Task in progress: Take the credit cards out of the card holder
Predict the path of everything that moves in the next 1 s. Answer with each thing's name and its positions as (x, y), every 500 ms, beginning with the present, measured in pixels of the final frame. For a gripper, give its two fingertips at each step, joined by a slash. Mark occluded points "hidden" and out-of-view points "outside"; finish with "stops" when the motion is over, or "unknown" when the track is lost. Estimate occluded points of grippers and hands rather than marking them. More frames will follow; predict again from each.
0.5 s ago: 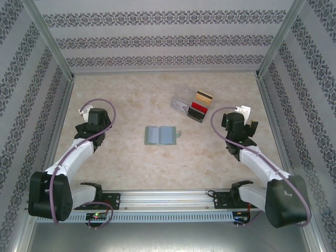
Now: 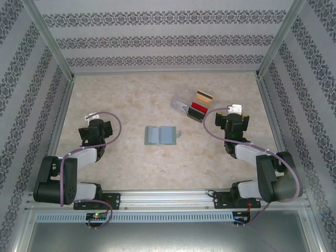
robot's left gripper: (86, 128)/(104, 123) (95, 122)/(113, 120) (98, 121)/(115, 119)

